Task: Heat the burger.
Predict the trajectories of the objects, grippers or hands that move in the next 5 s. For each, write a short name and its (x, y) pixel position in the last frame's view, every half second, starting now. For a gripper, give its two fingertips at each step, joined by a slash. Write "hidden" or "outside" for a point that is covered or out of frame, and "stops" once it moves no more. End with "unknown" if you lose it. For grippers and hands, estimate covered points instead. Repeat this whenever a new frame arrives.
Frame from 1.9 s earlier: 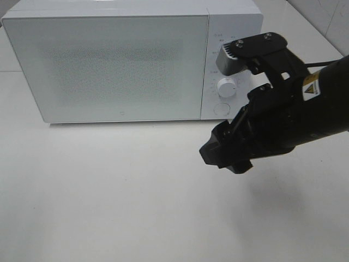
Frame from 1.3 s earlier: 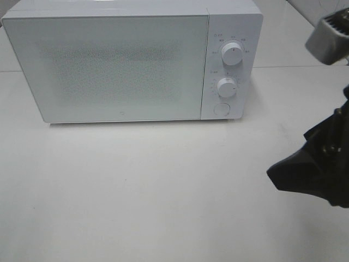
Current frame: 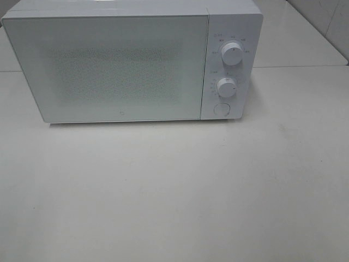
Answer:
black robot gripper: outside outside outside outside outside (325, 87)/(339, 76) (304, 99)/(320, 84) (275, 103)/(287, 98) (248, 110)/(256, 108) (228, 103)/(235, 100) (238, 97)/(241, 93)

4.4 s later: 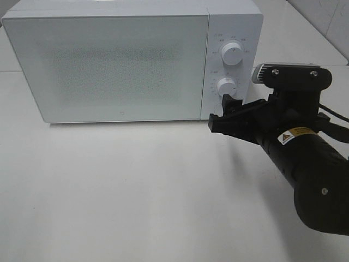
white microwave door: (115, 71) (115, 71) (115, 71) (115, 71) (115, 71) (115, 71) (115, 71) (115, 71) (115, 71) (114, 73) (109, 81)
black robot gripper: (226, 104)/(233, 102) (236, 98)/(240, 95) (235, 110)/(237, 105) (231, 126)/(233, 122) (225, 122)/(227, 118) (221, 115)/(222, 111) (221, 113)/(222, 108) stops

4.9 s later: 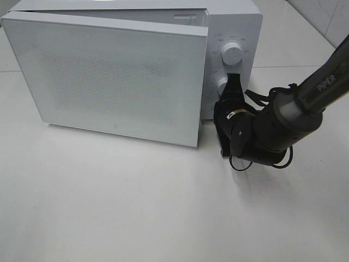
white microwave door: (112, 79) (98, 93) (85, 107) (74, 119) stops
black robot gripper: (220, 111)/(221, 106) (220, 111)/(221, 106) (220, 111)/(221, 106) (218, 111)/(219, 107) (211, 114)/(213, 110) (217, 125)/(218, 121) (214, 134)/(217, 129) (219, 150)/(224, 147) (244, 151)/(250, 149) (257, 155)/(260, 145) (255, 156)/(253, 131)

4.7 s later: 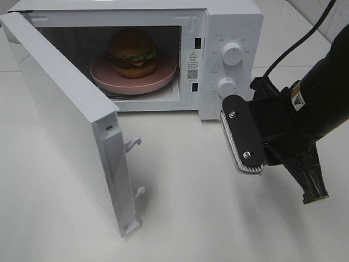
black robot gripper: (263, 156)/(264, 143) (250, 156)/(246, 124) (227, 143)/(221, 102) (195, 122)/(188, 85) (172, 114)/(167, 79) (161, 112)/(157, 78) (150, 109)/(148, 77) (146, 107)/(145, 76) (149, 104)/(148, 78) (151, 97)/(150, 83) (150, 95)/(150, 88)

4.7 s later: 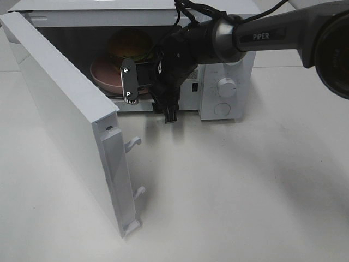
pink plate: (133, 71) (132, 75) (132, 79) (131, 85) (131, 92) (132, 92) (137, 92) (150, 90) (171, 85) (208, 97) (269, 113)
burger: (133, 54) (132, 57) (132, 61) (131, 66) (129, 73) (129, 72) (135, 71) (149, 65) (172, 58) (211, 68) (274, 83)
black robot gripper: (151, 93)/(151, 86) (150, 97)/(149, 90) (149, 101)/(148, 94) (149, 106)/(148, 99) (154, 112)/(153, 105) (159, 112)/(158, 105) (168, 112)/(167, 105) (184, 110)/(183, 103) (209, 110)/(208, 102) (250, 126)/(249, 118) (312, 149)/(311, 140)

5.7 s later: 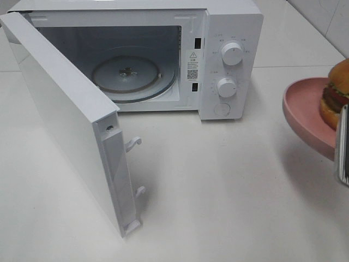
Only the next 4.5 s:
pink plate: (347, 122) hidden hidden hidden hidden hidden (348, 194) (347, 187) (346, 182) (346, 182)
black robot gripper: outside outside outside outside (342, 197)/(346, 189) (339, 196)/(345, 186) (321, 202)/(331, 184) outside outside outside

